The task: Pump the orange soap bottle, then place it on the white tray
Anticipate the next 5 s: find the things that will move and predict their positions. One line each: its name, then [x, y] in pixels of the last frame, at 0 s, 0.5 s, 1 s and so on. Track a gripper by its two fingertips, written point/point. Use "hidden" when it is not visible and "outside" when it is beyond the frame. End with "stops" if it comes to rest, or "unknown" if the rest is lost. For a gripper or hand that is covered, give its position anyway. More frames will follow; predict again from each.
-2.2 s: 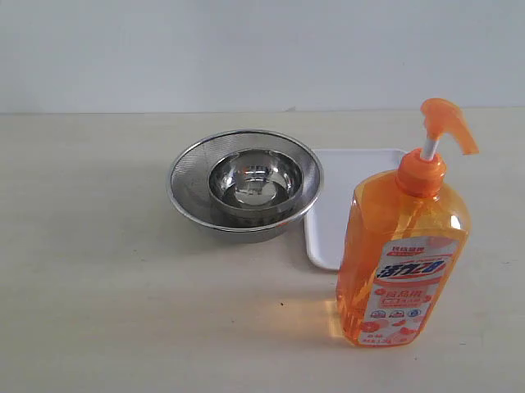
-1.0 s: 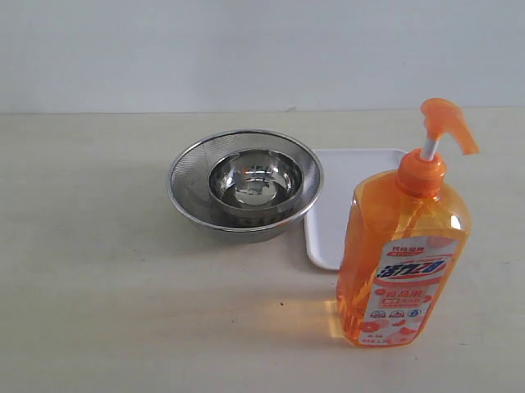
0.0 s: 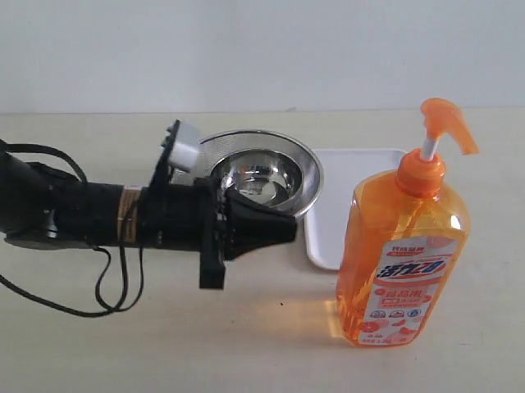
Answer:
robot's left gripper: [294, 223]/[295, 225] [316, 234]/[334, 278] [313, 207]/[341, 266] [336, 203]/[359, 284] [353, 203]/[379, 280] [403, 206]/[433, 291] [414, 200]/[448, 276] [416, 196]/[450, 274] [418, 196]/[451, 273] [422, 201]/[449, 263] [425, 206]/[447, 258]

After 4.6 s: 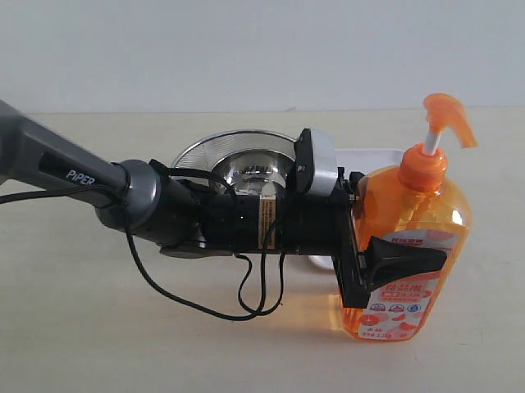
orange pump soap bottle: [405, 236] [405, 236] [255, 143] [105, 50] [37, 53] [23, 121] [36, 76] [54, 19] [92, 51] [85, 109] [117, 127]
robot's left gripper: [424, 205]/[447, 258] [425, 206]/[447, 258] [431, 200]/[454, 249] outside outside outside/[48, 100] [18, 44]/[77, 45] outside [89, 4]/[131, 8] [70, 72]/[115, 75] [102, 95]/[146, 103]

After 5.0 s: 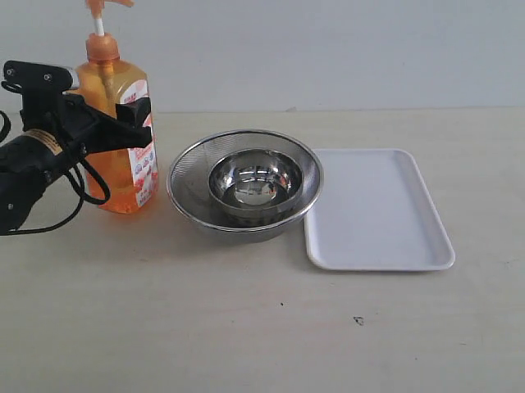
orange pump soap bottle: [117, 127] [118, 131] [119, 134] [119, 134] [123, 135] [128, 134] [137, 131] [145, 129] [147, 128] [148, 127] [157, 126]
robot's left gripper: [102, 95]/[146, 103] [102, 103]/[146, 111] [103, 103]/[147, 111] [103, 103]/[147, 111] [106, 103]/[149, 112] [117, 98]/[160, 120] [141, 96]/[180, 123] [141, 95]/[181, 121] [146, 92]/[184, 120] [148, 92]/[185, 122] [153, 83]/[189, 115]

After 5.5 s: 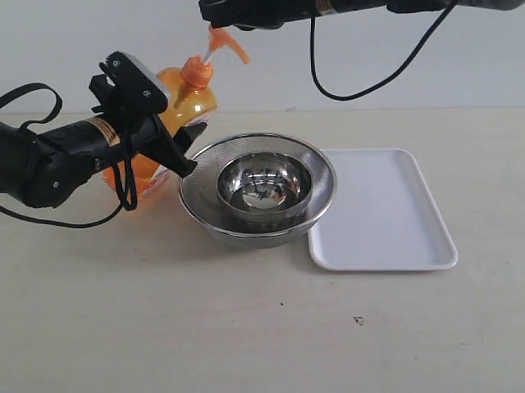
robot's left gripper: [167, 92]/[202, 124] [162, 97]/[196, 129] [164, 97]/[197, 131] [171, 100]/[203, 134] stops
robot's right gripper: [203, 7]/[203, 7] outside [227, 18]/[227, 18] [222, 36]/[222, 36] [224, 48]/[224, 48] [226, 76]/[226, 76] [242, 18]/[242, 18] [219, 23]/[219, 23] [217, 30]/[217, 30] [215, 38]/[215, 38] [213, 42]/[213, 42]

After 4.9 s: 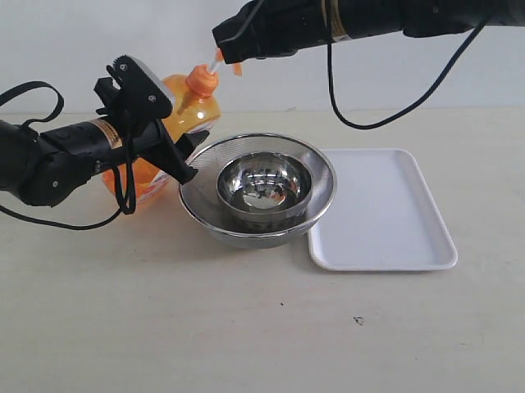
robot's right gripper: [214, 41]/[214, 41] [212, 43]/[212, 43] [212, 43]/[212, 43] [223, 9]/[223, 9] [219, 27]/[219, 27] [217, 35]/[217, 35] [215, 37]/[215, 37] [213, 48]/[213, 48] stops

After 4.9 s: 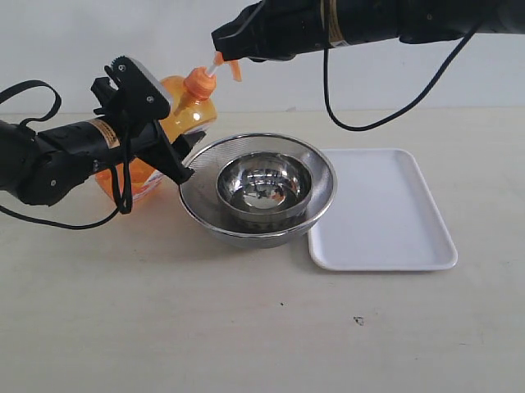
orange pump soap bottle: [160, 130] [149, 109] [123, 49] [287, 38] [382, 62] [411, 83] [408, 117] [384, 124] [385, 130] [390, 129] [395, 129]
robot's left gripper: [172, 101]/[204, 135] [161, 94]/[195, 127] outside/[157, 23] outside outside/[484, 15] [402, 46]/[457, 61] [394, 83]/[448, 89] [373, 86]/[423, 91] [374, 97]/[423, 103] [367, 96]/[437, 105] [391, 68]/[469, 79]
robot's right gripper: [213, 48]/[213, 48] outside outside outside outside outside outside stops

